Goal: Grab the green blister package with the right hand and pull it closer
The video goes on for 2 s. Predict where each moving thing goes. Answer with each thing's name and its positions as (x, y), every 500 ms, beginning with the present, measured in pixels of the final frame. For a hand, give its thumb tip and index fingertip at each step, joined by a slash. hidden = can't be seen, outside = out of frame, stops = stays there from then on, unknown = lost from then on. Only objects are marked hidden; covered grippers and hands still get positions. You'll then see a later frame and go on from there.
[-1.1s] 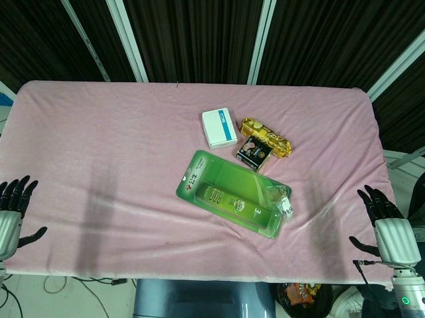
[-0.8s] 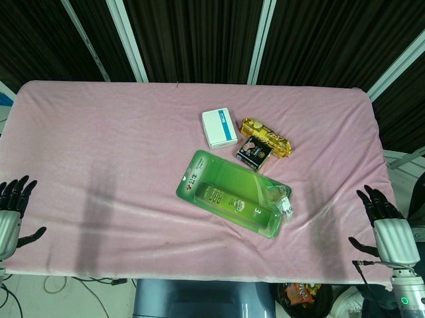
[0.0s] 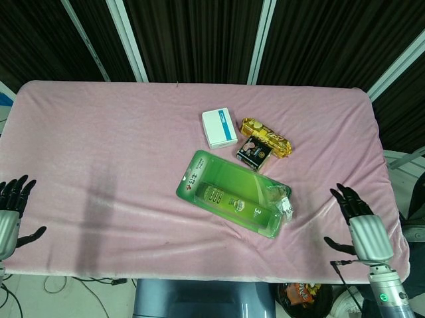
green blister package: (234, 193) (234, 193) (234, 193) (236, 196) (238, 186)
left hand: (45, 228)/(35, 181) (43, 227)/(31, 180) (38, 227)/(23, 180) stops
right hand: (325, 238)/(331, 189) (262, 236)/(258, 188) (242, 231)/(235, 187) (243, 227)/(237, 194) (247, 219)/(242, 191)

